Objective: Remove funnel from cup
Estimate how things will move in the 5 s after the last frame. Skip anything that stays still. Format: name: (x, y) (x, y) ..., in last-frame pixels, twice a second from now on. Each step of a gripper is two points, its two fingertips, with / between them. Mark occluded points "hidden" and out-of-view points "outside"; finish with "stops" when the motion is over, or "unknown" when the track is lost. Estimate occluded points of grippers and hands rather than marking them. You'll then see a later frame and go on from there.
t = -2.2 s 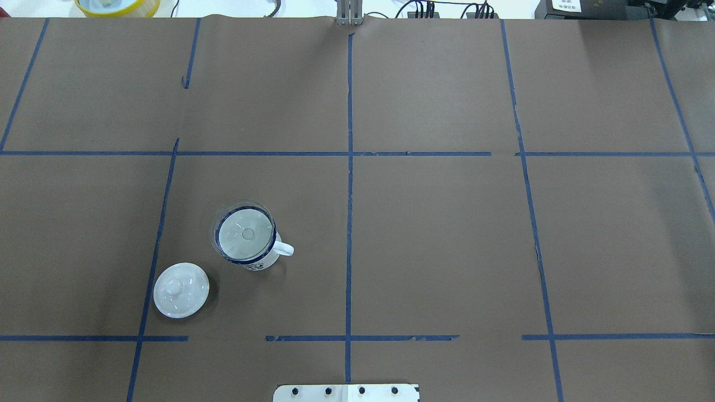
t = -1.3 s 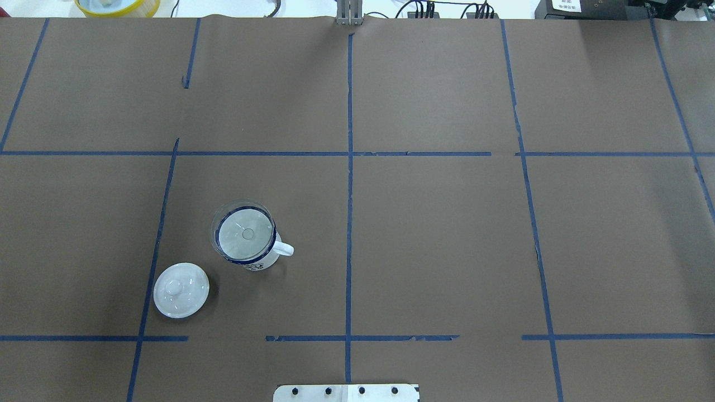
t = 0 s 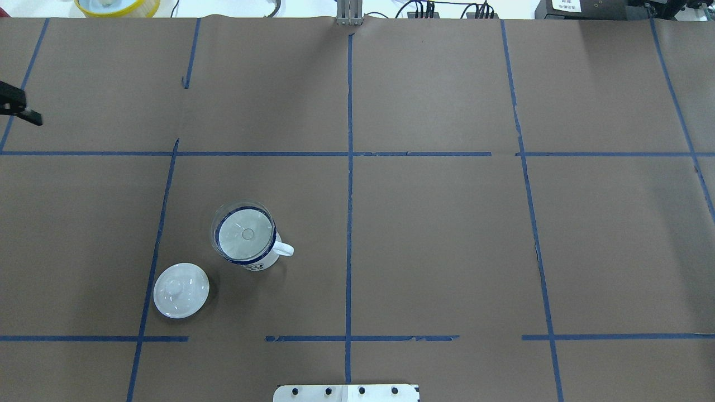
clear funnel: (244, 232) (244, 232) (244, 232) (244, 232) (244, 232) (244, 232) (244, 232) (244, 232) (244, 233) (232, 221) (213, 196)
robot's left gripper: outside/(38, 123) (124, 151)/(165, 117) (198, 187)/(230, 148) (228, 217)/(254, 177) (246, 221)/(268, 189) (252, 218)/(271, 191) (253, 218)/(270, 193) (255, 217)/(269, 198) (262, 209)/(263, 207) (252, 204)/(254, 202) (230, 145)/(232, 143)

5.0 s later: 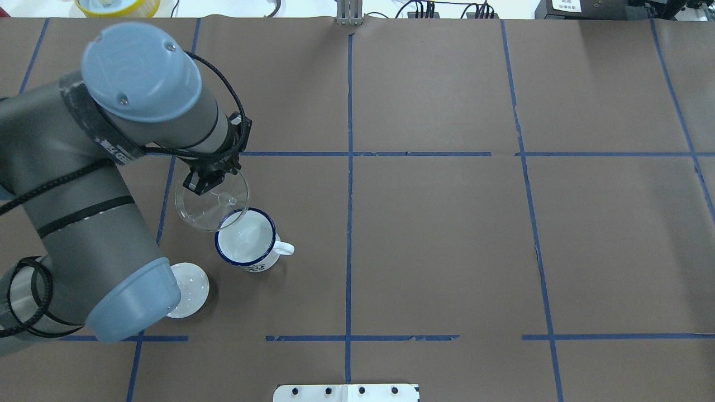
clear funnel: (212, 200) (217, 129) (221, 80) (224, 96) (232, 104) (237, 113) stops
robot's left gripper: (230, 150)/(232, 148) (238, 67)/(239, 64) (221, 49)/(222, 47) (231, 69)/(231, 68) (236, 81)/(237, 79) (240, 90)/(240, 88) (238, 98)/(242, 87) (233, 112)/(247, 82) (196, 156)/(219, 125) (153, 224)/(189, 197) (146, 303)/(187, 278)

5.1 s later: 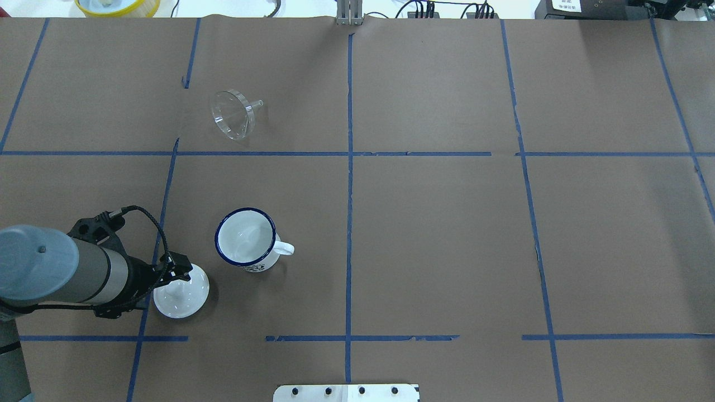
white round lid: (181, 290) (181, 290) (181, 290) (181, 290) (182, 290) (183, 287) (163, 250) (198, 236) (225, 231) (234, 231) (238, 232)
robot's left gripper: (146, 309)/(187, 284) (152, 309)/(191, 285) (157, 300)/(192, 279) (162, 293)/(192, 276) (164, 291)/(190, 276) (167, 278)/(183, 268) (141, 251)/(158, 240) (190, 232)/(208, 220) (212, 229)/(229, 218) (222, 226)/(238, 216) (224, 229)/(240, 218)

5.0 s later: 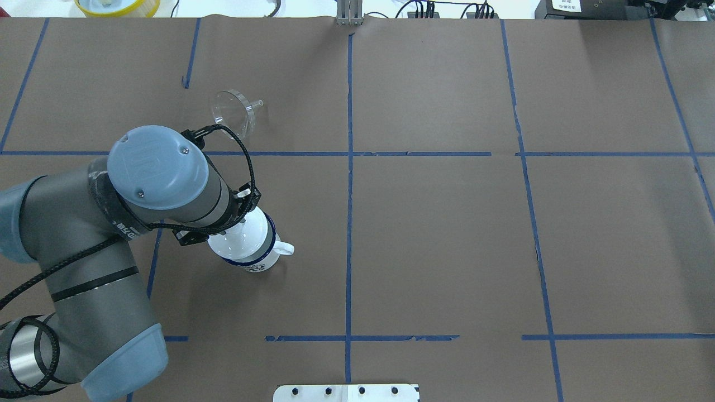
robot's left gripper: (224, 229)/(240, 218) (225, 230)/(242, 220) (228, 232)/(244, 221) (229, 231)/(246, 221) (231, 231)/(247, 221) (223, 235)/(255, 215) (206, 228)/(252, 204) (130, 166)/(183, 155) outside/(45, 124) outside outside

